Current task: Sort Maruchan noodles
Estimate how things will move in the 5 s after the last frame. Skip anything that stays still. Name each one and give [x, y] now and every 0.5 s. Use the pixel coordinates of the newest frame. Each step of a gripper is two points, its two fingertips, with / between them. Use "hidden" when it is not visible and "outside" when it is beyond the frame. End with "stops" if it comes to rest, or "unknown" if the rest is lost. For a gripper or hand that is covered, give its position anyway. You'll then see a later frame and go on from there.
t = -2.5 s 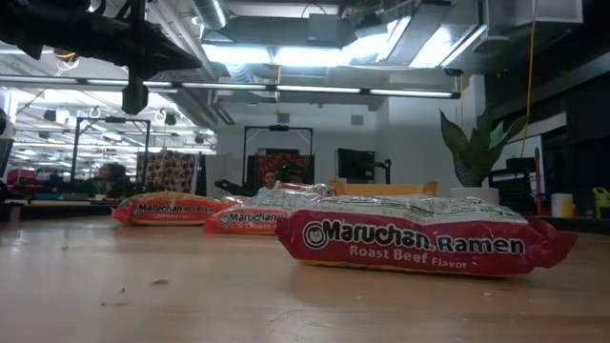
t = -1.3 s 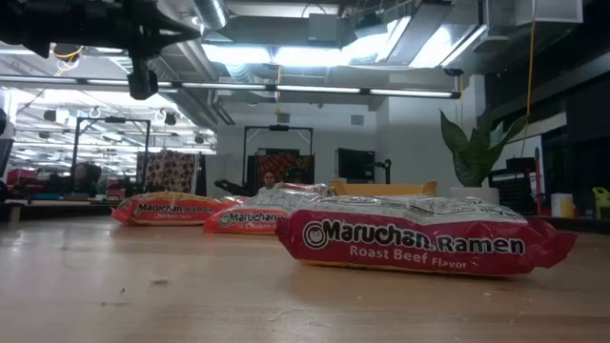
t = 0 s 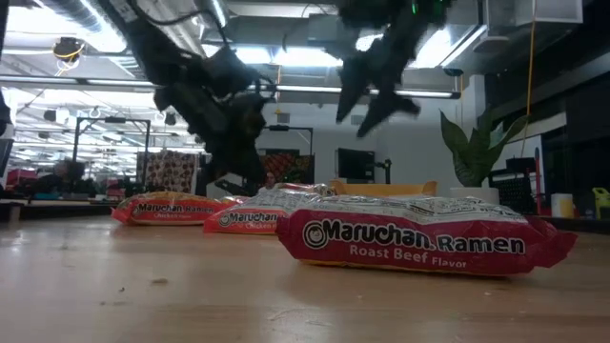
red and yellow ramen packet: [294, 201] [294, 201] [293, 201] [290, 201] [283, 197] [285, 173] [328, 139] [401, 155] [419, 153] [424, 163] [429, 174]
orange chicken ramen packet with silvery top: [272, 212] [272, 212] [272, 212] [272, 212] [269, 213] [259, 213] stops
robot's left gripper: [267, 181]/[267, 181] [295, 197]/[295, 197] [283, 208]/[283, 208] [279, 210]/[279, 210] [284, 202]/[284, 202] [288, 126]/[288, 126] [256, 59]/[256, 59] [249, 69]/[249, 69] stops
robot's right gripper: [337, 127]/[356, 140] [337, 170]/[356, 186] [323, 189]/[338, 207] [310, 198]/[324, 214] [299, 203]/[307, 215] [295, 166]/[295, 167] [347, 133]/[347, 134] [415, 149]/[415, 149] [430, 147]/[430, 147] [433, 156]/[433, 156] [430, 156]/[441, 157]

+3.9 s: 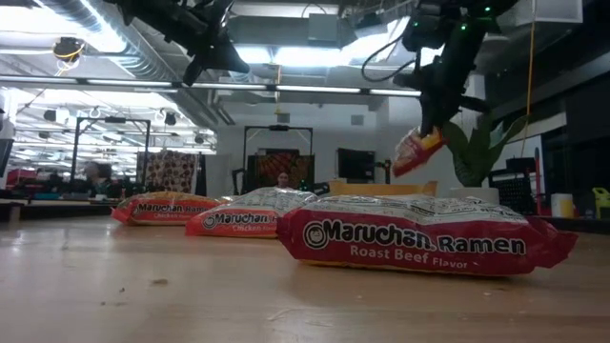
red and yellow ramen packet: [417, 151] [423, 161] [428, 172] hidden hidden hidden hidden hidden hidden hidden hidden
yellow plastic bin: [383, 202] [388, 202] [393, 202] [396, 202] stops
robot's left gripper: [249, 70]/[249, 70] [248, 71]/[248, 71] [249, 71]/[249, 71] [248, 71]/[248, 71] [254, 83]/[254, 83] [261, 111]/[261, 111] [261, 114]/[261, 114] [254, 124]/[254, 124] [271, 162]/[271, 162] [286, 187]/[286, 187] [274, 206]/[274, 206]
robot's right gripper: [424, 140]/[424, 140] [432, 156]/[432, 156] [432, 156]/[441, 157] [422, 147]/[434, 149] [389, 162]/[400, 164] [365, 191]/[377, 194] [395, 199]/[406, 199] [331, 141]/[342, 145] [330, 155]/[342, 159] [346, 165]/[360, 169] [350, 164]/[365, 168]

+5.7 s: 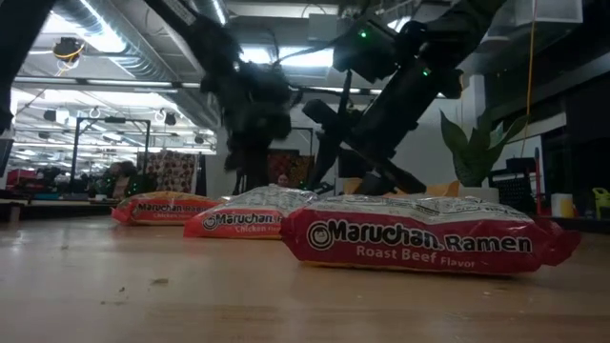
red and yellow ramen packet: hidden hidden [265, 202] [260, 200] [255, 199] [260, 192] [296, 165] [351, 148] [372, 159] [367, 178] [364, 186]
robot's left gripper: [267, 187]/[267, 187] [245, 196]/[245, 196] [231, 217]/[231, 217] [233, 217]/[233, 217] [235, 218]/[235, 218] [237, 215]/[237, 215] [262, 142]/[262, 142] [260, 106]/[260, 106] stops
robot's right gripper: [308, 195]/[337, 216] [308, 195]/[337, 216] [298, 184]/[325, 205] [278, 174]/[301, 198] [263, 188]/[284, 213] [270, 195]/[276, 202] [292, 157]/[295, 161] [361, 132]/[365, 133] [371, 150]/[376, 150] [368, 169]/[372, 169] [361, 180]/[367, 179]

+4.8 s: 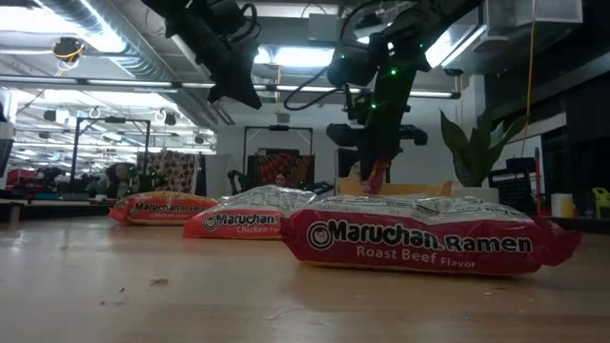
red and yellow ramen packet: [366, 186] [362, 187] [350, 186] stops
dark red roast beef ramen packet: hidden hidden hidden hidden hidden hidden hidden hidden [400, 193] [389, 190] [383, 186]
orange chicken ramen packet with silvery top: [258, 213] [258, 213] [258, 213] [258, 213] [258, 213] [258, 213] [258, 213] [257, 213] [252, 214] [242, 215] [242, 215]
robot's left gripper: [260, 107]/[260, 107] [261, 106]/[261, 106] [264, 114]/[264, 114] [240, 99]/[240, 99] [300, 88]/[300, 88] [344, 172]/[344, 172] [353, 195]/[353, 195] [349, 214]/[349, 214] [323, 234]/[323, 234] stops
robot's right gripper: [365, 179]/[369, 179] [347, 180]/[360, 180] [336, 163]/[351, 166] [351, 119]/[367, 131] [428, 148]/[460, 162] [438, 141]/[473, 157] [444, 152]/[478, 167] [437, 148]/[471, 164] [416, 174]/[457, 195] [376, 168]/[415, 193] [363, 194]/[386, 209]

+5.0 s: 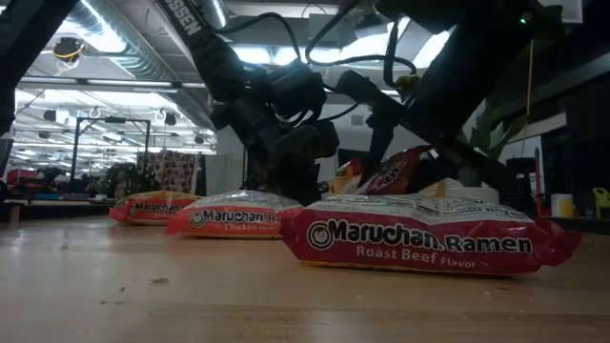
dark red roast beef ramen packet: [383, 186] [389, 160] [413, 124] [410, 133] [402, 153] [393, 173] [404, 190] stops
dark red roast beef ramen packet: [429, 235] [429, 235] [429, 235] [429, 235] [429, 235] [429, 235] [429, 235] [429, 235] [435, 233] [442, 230] [398, 218]
robot's left gripper: [325, 233]/[325, 233] [303, 187]/[303, 187] [300, 135]/[300, 135] [291, 138]/[291, 138] [288, 142]/[288, 142] [290, 141]/[290, 141] [290, 141]/[290, 141] [294, 126]/[294, 126] [295, 95]/[295, 95] [285, 99]/[285, 99] [288, 105]/[288, 105]
robot's right gripper: [363, 194]/[386, 209] [381, 154]/[394, 163] [416, 114]/[427, 118] [399, 143]/[408, 148] [391, 169]/[398, 175] [377, 166]/[393, 179] [392, 142]/[409, 148] [398, 152]/[410, 160] [390, 83]/[405, 109] [429, 180]/[446, 204] [390, 210]/[407, 213]

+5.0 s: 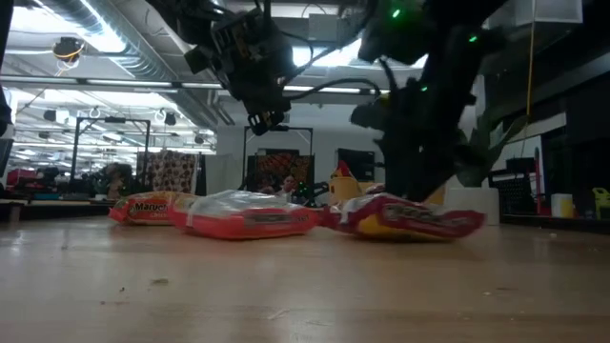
dark red roast beef ramen packet: [398, 218] [391, 219] [391, 219] [388, 215] [385, 212] [387, 210] [385, 210] [375, 202] [370, 147] [387, 135] [394, 161]
robot's left gripper: [288, 105]/[288, 105] [303, 89]/[303, 89] [334, 191]/[334, 191] [348, 188]/[348, 188] [338, 213]/[338, 213] [328, 225]/[328, 225] [329, 226]/[329, 226] [326, 216]/[326, 216] [303, 81]/[303, 81] [277, 56]/[277, 56] [272, 72]/[272, 72]
robot's right gripper: [390, 210]/[407, 213] [385, 132]/[405, 145] [421, 150]/[445, 162] [421, 152]/[444, 164] [417, 161]/[454, 181] [400, 175]/[437, 205] [381, 198]/[418, 228] [367, 198]/[380, 210] [349, 136]/[357, 147] [393, 130]/[400, 138] [388, 163]/[395, 170]

